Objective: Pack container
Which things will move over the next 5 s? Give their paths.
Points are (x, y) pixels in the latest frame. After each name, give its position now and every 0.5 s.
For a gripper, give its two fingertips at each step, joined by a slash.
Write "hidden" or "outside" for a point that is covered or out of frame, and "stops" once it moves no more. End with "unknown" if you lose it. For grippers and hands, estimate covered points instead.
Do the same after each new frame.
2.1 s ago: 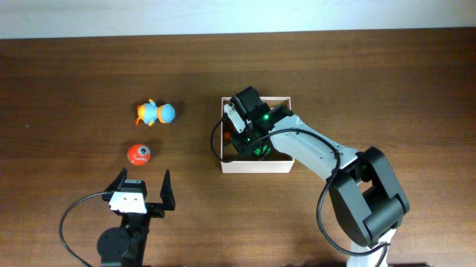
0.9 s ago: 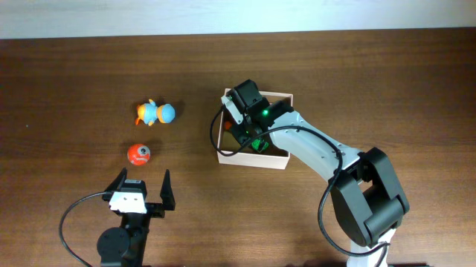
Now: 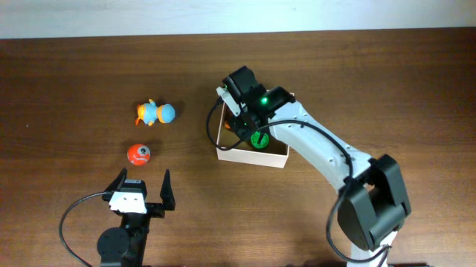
robot's left gripper: (127, 169)/(167, 171) (127, 169)/(167, 171) (130, 166)/(169, 170) (122, 151)/(166, 159) (130, 126)/(170, 133) (140, 96)/(176, 104) (128, 82)/(164, 87) (146, 105)/(178, 109) (150, 118)/(181, 120) (150, 115)/(181, 116) (146, 113)/(176, 115)
robot's right gripper: (241, 122)/(243, 120) (269, 97)/(307, 87) (340, 86)/(378, 98) (336, 119)/(370, 130) stops

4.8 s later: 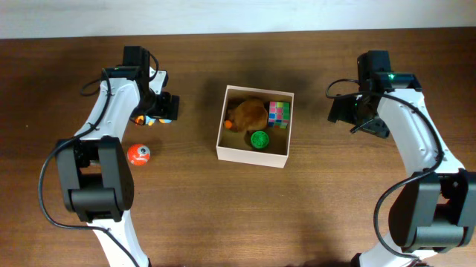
blue and orange toy duck: (155, 113) (155, 115) (155, 116) (155, 118) (164, 108) (173, 98) (206, 100) (241, 112) (252, 120) (250, 126) (248, 132)
robot's left gripper: (147, 113)/(177, 114) (150, 116)/(173, 118) (162, 116)/(165, 117) (161, 118)/(163, 118) (156, 103)/(158, 103) (178, 97)/(180, 97) (216, 95)/(218, 96) (259, 113)/(261, 114) (260, 116)/(262, 117) (252, 127)/(254, 128) (251, 129)/(253, 130)

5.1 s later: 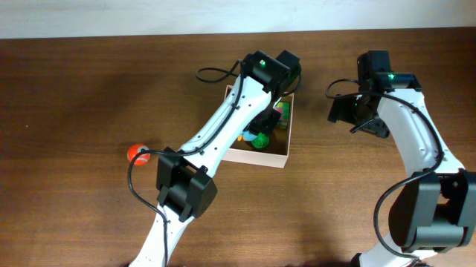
blue and orange toy duck: (248, 133) (246, 136) (244, 139) stops
red ball: (138, 154) (138, 154) (138, 154) (138, 154) (138, 154) (138, 154) (138, 154) (138, 154) (138, 154) (140, 153) (148, 142)
green round toy: (260, 139) (265, 138) (270, 136) (276, 135) stops
robot's left gripper: (250, 130)/(252, 131) (243, 125)/(261, 136) (229, 102)/(249, 111) (111, 65)/(140, 63) (110, 130)/(137, 125) (132, 147)/(167, 140) (117, 138)/(154, 134) (126, 152)/(160, 150) (127, 156)/(160, 154) (137, 154)/(148, 154) (146, 148)/(157, 146)

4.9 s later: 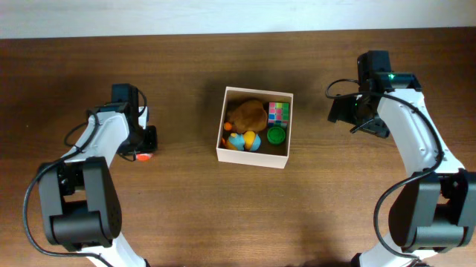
red ball: (144, 151) (159, 119) (205, 113) (246, 129) (257, 133) (258, 134) (266, 147) stops
robot's left gripper: (140, 151)/(151, 150) (156, 120)/(167, 118) (201, 104)/(211, 105) (252, 131)/(259, 138) (256, 128)/(263, 137) (252, 117)/(269, 139) (251, 115)/(271, 141) (218, 96)/(247, 115) (121, 84)/(159, 85) (111, 87)/(150, 86) (105, 73)/(145, 72)

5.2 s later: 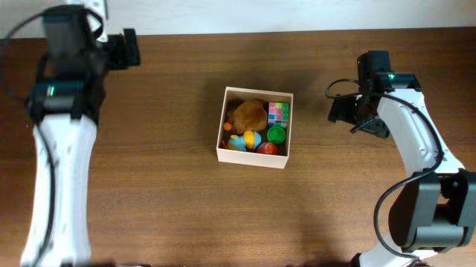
robot's left gripper: (84, 38)/(130, 36) (80, 79)/(130, 76) (106, 144)/(151, 145) (126, 159)/(168, 165) (125, 167)/(166, 171) stops
robot's right gripper: (335, 119)/(370, 130) (335, 119)/(370, 130) (335, 119)/(370, 130) (335, 119)/(370, 130) (335, 119)/(370, 130) (335, 119)/(370, 130) (335, 120)/(370, 131) (336, 66)/(374, 78) (358, 70)/(404, 76) (344, 138)/(383, 141) (335, 159)/(372, 159)

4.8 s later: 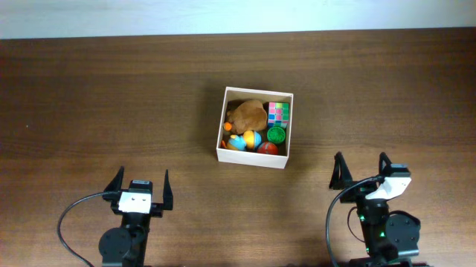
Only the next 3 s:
robot's right gripper: (340, 153)/(377, 154) (330, 164)/(367, 163) stops

